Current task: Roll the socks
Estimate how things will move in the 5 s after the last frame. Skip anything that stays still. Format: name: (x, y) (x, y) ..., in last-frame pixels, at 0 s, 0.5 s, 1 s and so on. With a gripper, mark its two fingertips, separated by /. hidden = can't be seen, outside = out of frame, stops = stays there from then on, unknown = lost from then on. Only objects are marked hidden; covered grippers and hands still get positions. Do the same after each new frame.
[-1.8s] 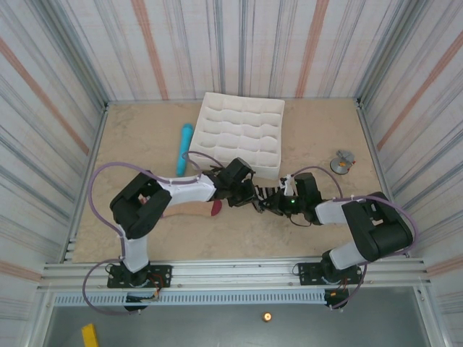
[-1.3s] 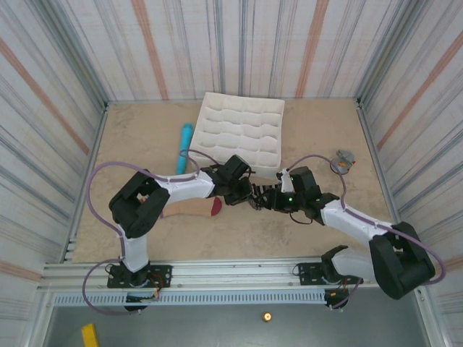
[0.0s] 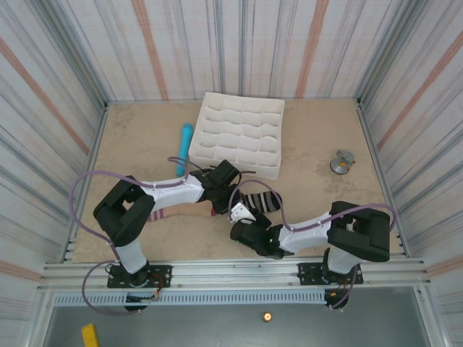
black striped sock: (259, 202) (260, 201) (261, 200) (263, 198) (265, 197) (266, 196) (268, 195) (270, 195) (267, 197) stops
robot's left gripper: (238, 208)/(240, 207) (236, 209)/(241, 206) (226, 208)/(243, 198) (225, 201)/(244, 193) (232, 201)/(247, 196) (243, 199)/(256, 196) (249, 196)/(259, 194) (254, 195)/(255, 195) (250, 199)/(251, 198) (248, 202)/(249, 201) (246, 202)/(248, 202)
robot's right gripper: (242, 218)/(252, 209) (245, 214)/(247, 212) (250, 210)/(251, 209) (257, 208)/(258, 208) (258, 205)/(259, 206) (260, 204)/(261, 205) (261, 204)/(262, 205) (262, 203)/(268, 208) (250, 209)/(265, 204) (246, 224)/(257, 211) (248, 218)/(257, 209)

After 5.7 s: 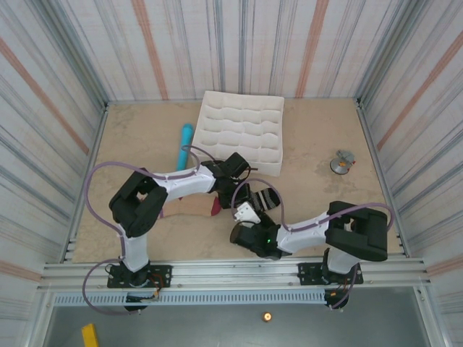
black striped sock: (263, 200) (267, 198) (266, 199) (270, 197) (273, 196) (274, 195) (274, 195) (272, 196) (263, 200) (259, 200) (258, 199)
robot's left gripper: (236, 206)/(251, 202) (236, 203)/(254, 197) (241, 194)/(258, 188) (243, 195)/(259, 190) (247, 198)/(262, 194) (256, 196)/(269, 193) (262, 196)/(271, 194) (262, 196)/(265, 195) (252, 201)/(255, 200) (248, 204)/(251, 202) (246, 205)/(249, 203)
robot's right gripper: (254, 214)/(255, 213) (256, 212)/(258, 211) (258, 210)/(259, 210) (267, 206)/(268, 206) (268, 204)/(269, 204) (271, 205)/(272, 206) (273, 205)/(273, 205) (269, 204)/(274, 207) (260, 217)/(272, 212) (248, 219)/(262, 208) (249, 211)/(256, 206)

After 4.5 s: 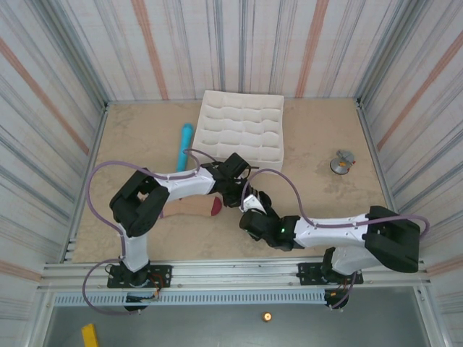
black striped sock: (258, 200) (258, 199) (257, 197) (262, 196) (266, 194) (268, 194) (271, 194) (276, 194) (277, 196) (275, 196) (273, 197)
robot's left gripper: (248, 204)/(251, 202) (246, 205)/(249, 203) (236, 207)/(253, 198) (240, 199)/(256, 191) (247, 199)/(261, 194) (256, 199)/(267, 195) (263, 197)/(270, 194) (269, 195)/(273, 194) (271, 196)/(275, 196) (270, 197)/(273, 197) (262, 199)/(273, 197)
robot's right gripper: (248, 219)/(262, 209) (248, 211)/(256, 206) (254, 206)/(257, 205) (263, 203)/(266, 203) (268, 200)/(270, 201) (270, 200)/(271, 201) (273, 199)/(274, 201) (280, 192)/(286, 201) (277, 194)/(288, 206) (275, 195)/(282, 201) (275, 197)/(277, 198)

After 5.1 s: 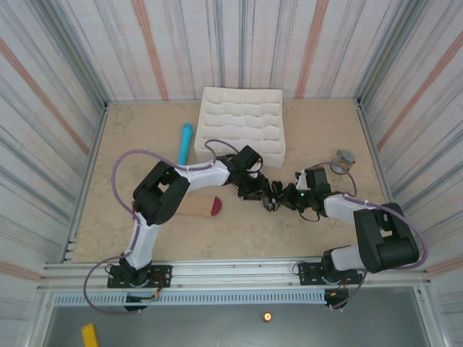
black striped sock: (273, 197) (271, 197) (271, 197) (270, 197) (270, 197) (277, 194) (283, 175) (284, 159) (283, 148) (281, 143) (279, 150)
robot's left gripper: (261, 199)/(272, 196) (264, 198)/(267, 197) (264, 199)/(266, 198) (264, 198)/(266, 198) (262, 199)/(265, 198) (255, 196)/(268, 191) (233, 161)/(247, 158) (194, 143)/(208, 144) (186, 139)/(195, 139) (197, 146)/(200, 147) (200, 153)/(200, 153)
robot's right gripper: (274, 197)/(277, 199) (273, 197)/(276, 199) (270, 197)/(278, 203) (268, 197)/(275, 203) (269, 198)/(272, 200) (278, 201)/(280, 203) (287, 174)/(290, 175) (288, 156)/(291, 156) (289, 154)/(292, 154) (287, 143)/(291, 143) (286, 145)/(290, 144)

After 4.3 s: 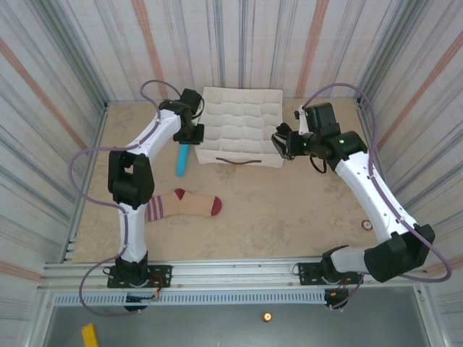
black striped sock: (282, 141) (280, 147) (277, 153) (275, 159) (275, 164) (276, 169) (275, 174) (275, 177) (276, 174) (276, 172) hidden
white compartment organizer box: (241, 127) (242, 133) (243, 140) (245, 145) (245, 145) (245, 146) (247, 147) (248, 149) (248, 148) (246, 145) (247, 138)
robot's left gripper: (191, 143)/(198, 143) (200, 149)/(200, 149) (199, 160)/(200, 160) (198, 163)/(198, 163) (198, 163)/(198, 163) (198, 164)/(198, 164) (197, 164)/(197, 164) (197, 164)/(197, 164) (197, 164)/(198, 164) (197, 163)/(198, 163) (199, 162)/(200, 161)
robot's right gripper: (288, 143)/(292, 143) (287, 144)/(290, 144) (280, 147)/(284, 146) (277, 156)/(281, 155) (278, 165)/(281, 164) (275, 167)/(278, 166) (276, 174)/(279, 173) (275, 184)/(278, 182) (275, 176)/(278, 175) (273, 176)/(278, 173) (267, 169)/(282, 163)

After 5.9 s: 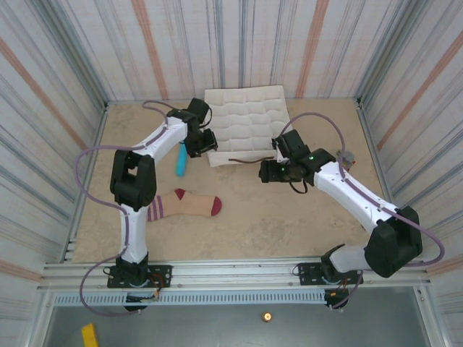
black striped sock: hidden hidden (282, 145) (282, 145) (282, 145) (282, 145) (283, 145) (283, 145) (274, 152) (273, 149) (273, 147)
tan sock with maroon toe and purple stripes: (177, 206) (177, 206) (177, 206) (195, 204) (216, 201) (235, 199) (243, 198) (242, 198) (237, 198) (236, 195) (235, 194)
white compartment organizer box: (248, 126) (248, 126) (248, 126) (248, 126) (248, 126) (248, 126) (249, 126) (248, 127) (239, 133) stops
robot's left gripper: (201, 155)/(215, 149) (189, 160)/(208, 153) (168, 181)/(188, 173) (167, 183)/(186, 176) (172, 186)/(190, 179) (199, 178)/(214, 176) (210, 179)/(222, 178) (211, 184)/(224, 183) (199, 190)/(215, 188) (195, 173)/(213, 171) (194, 190)/(210, 188)
robot's right gripper: (260, 174)/(282, 174) (228, 190)/(245, 192) (211, 203)/(224, 205) (213, 206)/(217, 207) (247, 194)/(248, 194) (278, 194)/(278, 194) (277, 182)/(296, 184) (264, 209)/(284, 215) (251, 198)/(272, 205) (252, 180)/(271, 188) (247, 180)/(271, 181)

